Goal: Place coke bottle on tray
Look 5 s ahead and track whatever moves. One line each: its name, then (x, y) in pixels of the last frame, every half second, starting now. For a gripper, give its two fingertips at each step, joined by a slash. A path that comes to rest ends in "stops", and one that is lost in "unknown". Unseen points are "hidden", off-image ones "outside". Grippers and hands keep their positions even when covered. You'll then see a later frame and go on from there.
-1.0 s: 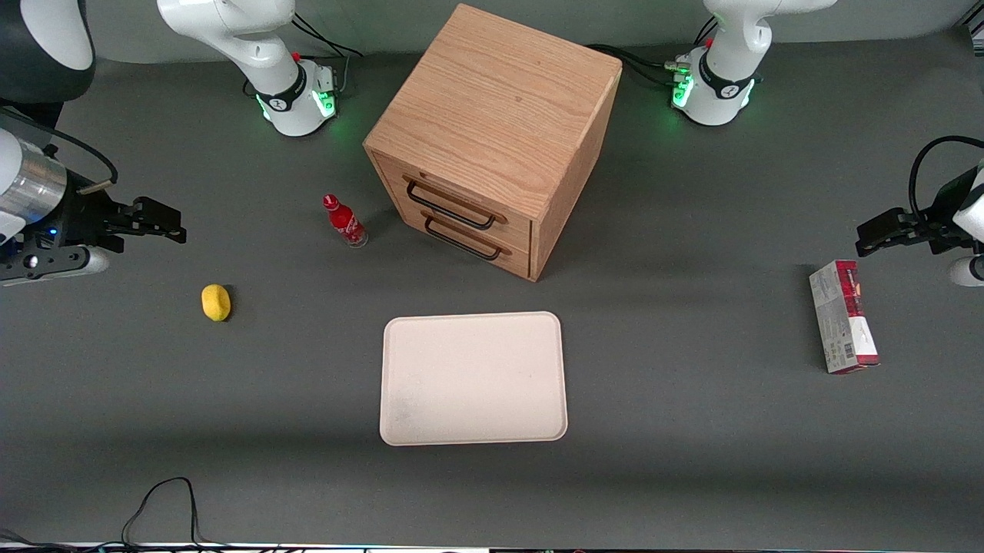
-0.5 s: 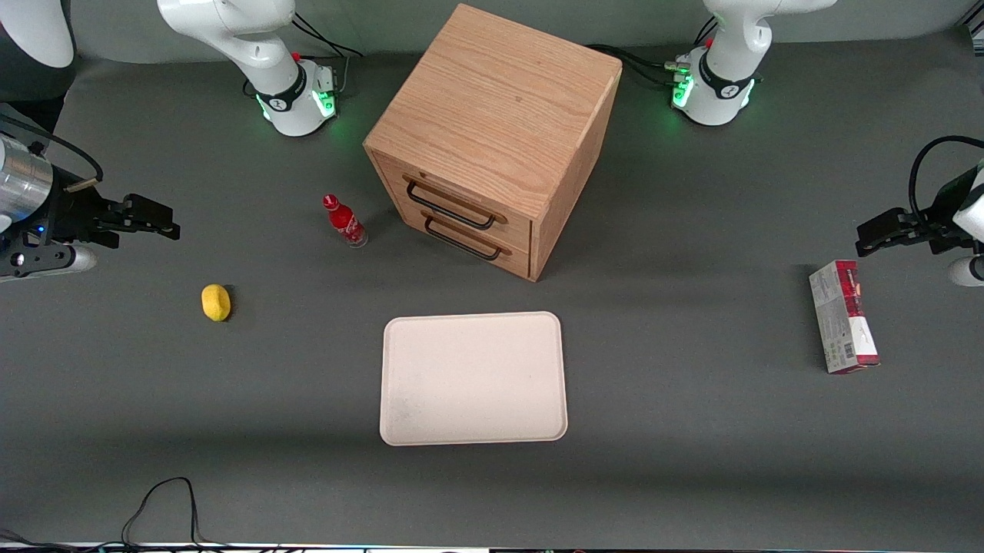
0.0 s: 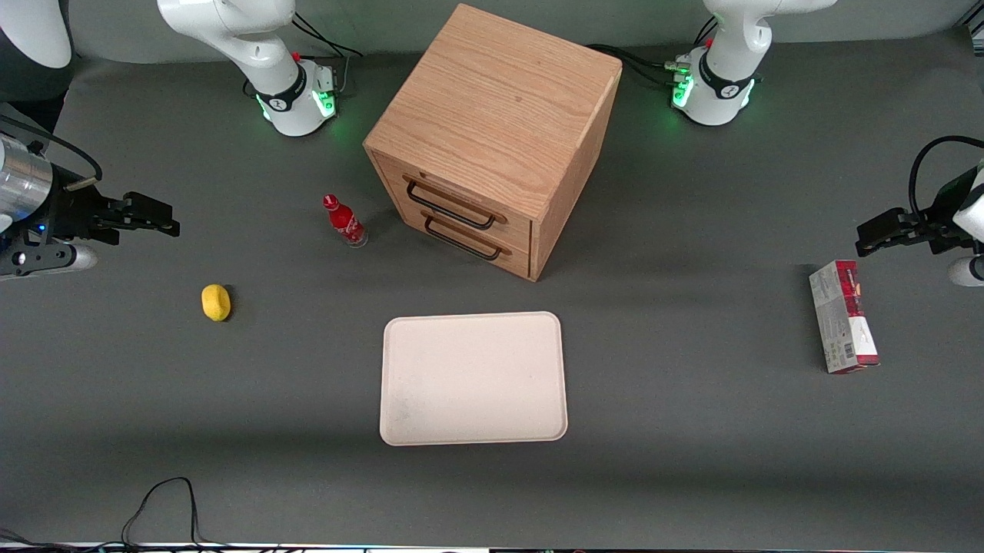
red coke bottle: (346, 223) (346, 223) (346, 223) (346, 223) (346, 223) (346, 223) (346, 223) (346, 223) (347, 222) (338, 220) (311, 217)
gripper: (121, 239)/(176, 231) (129, 231)/(184, 222) (195, 194)/(252, 185) (218, 165)/(273, 157) (265, 193)/(312, 186) (298, 206)/(341, 199) (303, 207)/(344, 201) (307, 206)/(347, 200) (327, 204)/(346, 201) (331, 203)/(345, 201) (310, 200)/(325, 199)

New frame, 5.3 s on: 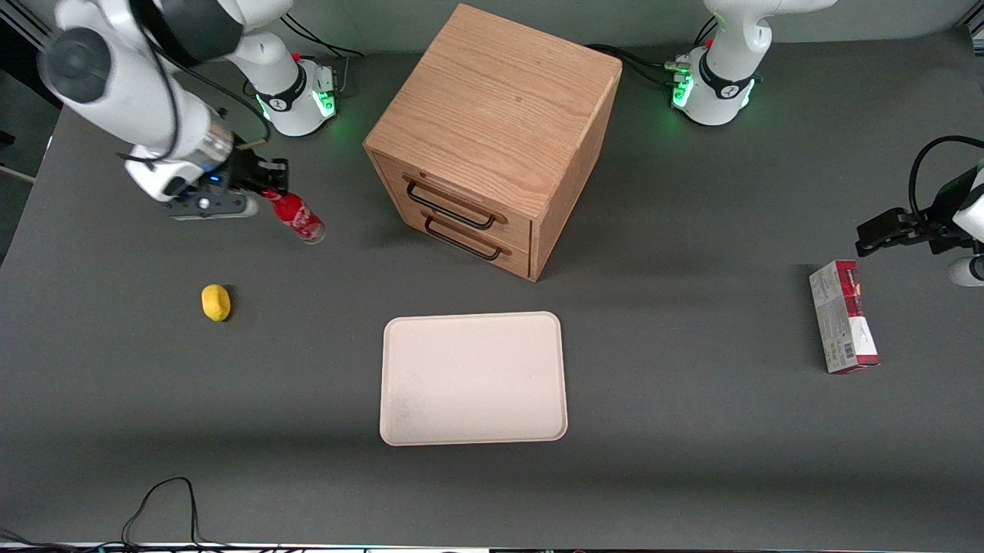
red coke bottle: (297, 215) (298, 260) (316, 312) (372, 374) (389, 395) stops
gripper: (267, 191)/(283, 191) (232, 218)/(251, 219) (288, 296)/(306, 297) (356, 361)/(372, 363) (369, 379)/(384, 382) (371, 382)/(387, 385) (369, 383)/(394, 387) (358, 380)/(403, 389) (358, 380)/(403, 390) (320, 346)/(369, 352) (224, 262)/(275, 257)

